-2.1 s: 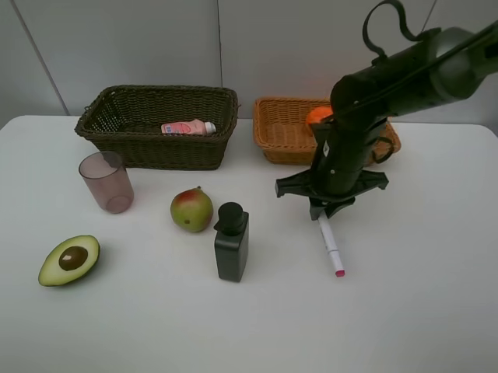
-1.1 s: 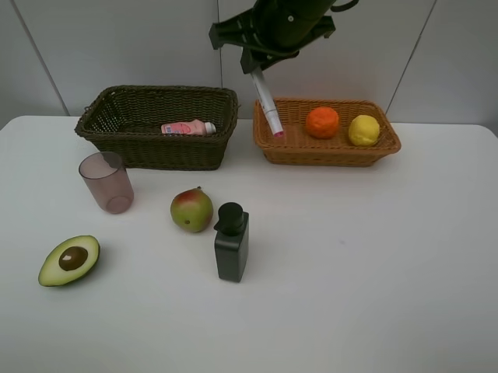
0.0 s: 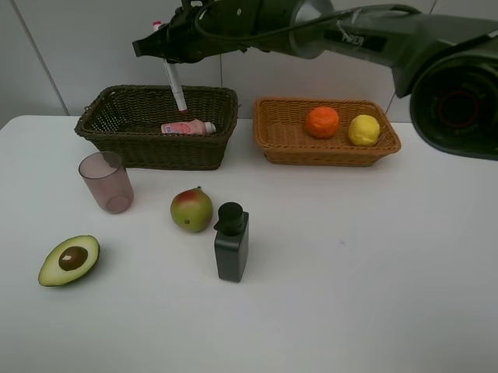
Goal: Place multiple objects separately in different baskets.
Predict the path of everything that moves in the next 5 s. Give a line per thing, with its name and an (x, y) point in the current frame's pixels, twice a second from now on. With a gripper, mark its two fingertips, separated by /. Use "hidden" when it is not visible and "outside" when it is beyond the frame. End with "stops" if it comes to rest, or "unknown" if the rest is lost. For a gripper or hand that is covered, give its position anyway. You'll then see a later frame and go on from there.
white marker with pink ends: (170, 68) (176, 81) hidden hidden hidden hidden hidden hidden hidden hidden hidden
right gripper: (163, 61)/(176, 61) (171, 77)/(182, 77) (167, 84)/(191, 78) (160, 90)/(200, 76) (152, 69)/(195, 55) (152, 33)/(211, 17) (179, 63)/(244, 50) (176, 100)/(252, 101) (197, 169)/(273, 168) (201, 205)/(274, 207) (202, 235)/(273, 238)

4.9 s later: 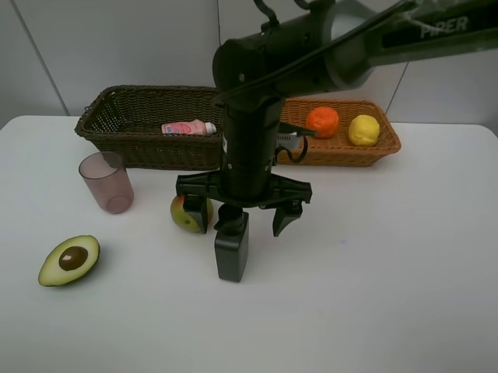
black rectangular bottle: (232, 242) (232, 242) (232, 242) (236, 244) (229, 226) (222, 208) (205, 158) (190, 107) (188, 82) (205, 92) (207, 108)
right gripper: (204, 233)/(275, 236) (194, 240)/(266, 242) (195, 241)/(268, 243) (220, 242)/(253, 242) (213, 225)/(244, 224) (206, 206)/(236, 204) (189, 155)/(221, 154) (176, 106)/(205, 105) (176, 88)/(201, 85) (195, 96)/(217, 94) (195, 107)/(221, 102)

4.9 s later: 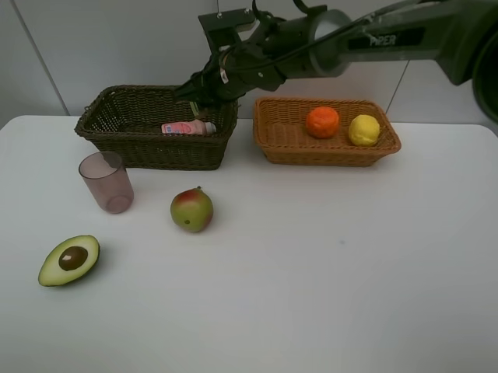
black rectangular bottle: (207, 105) (205, 125) stops
right gripper: (196, 106)/(219, 103) (187, 107)/(231, 96) (198, 90)/(259, 77) (211, 74)/(289, 59) (266, 95)/(342, 76) (322, 137)/(357, 148) (369, 180)/(430, 214) (439, 212)/(495, 255) outside outside outside

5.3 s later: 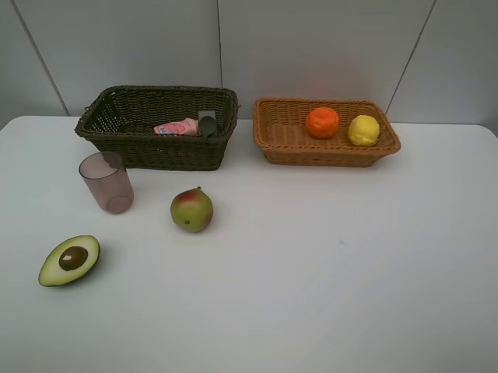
left gripper: outside outside outside outside outside outside outside (0, 118)/(10, 128) (13, 141)/(63, 153) (45, 162)/(95, 171) (64, 173)/(109, 181)

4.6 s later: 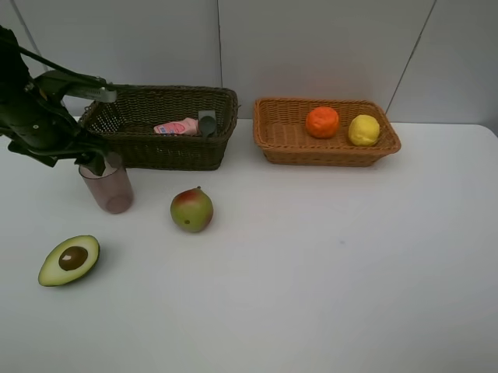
translucent pink cup: (107, 182) (107, 182) (106, 179) (105, 176) (101, 183) (85, 151) (81, 94) (101, 60) (123, 85) (128, 101) (132, 114)
left gripper: (52, 166)/(100, 175) (67, 174)/(111, 182) (78, 174)/(105, 178) (89, 173)/(100, 174) (86, 179)/(95, 179) (70, 149)/(80, 150) (64, 94)/(74, 95) (84, 57)/(93, 57) (108, 76)/(116, 77) (111, 88)/(122, 90) (103, 88)/(126, 96)

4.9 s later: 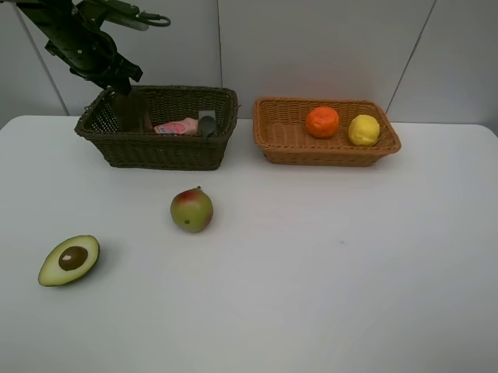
left gripper: (107, 89)/(126, 95) (92, 86)/(125, 98) (89, 89)/(128, 100) (96, 103)/(137, 107) (144, 127)/(184, 135) (178, 145)/(220, 158) (179, 168)/(222, 183) (174, 195)/(216, 212) (174, 204)/(214, 220) stops

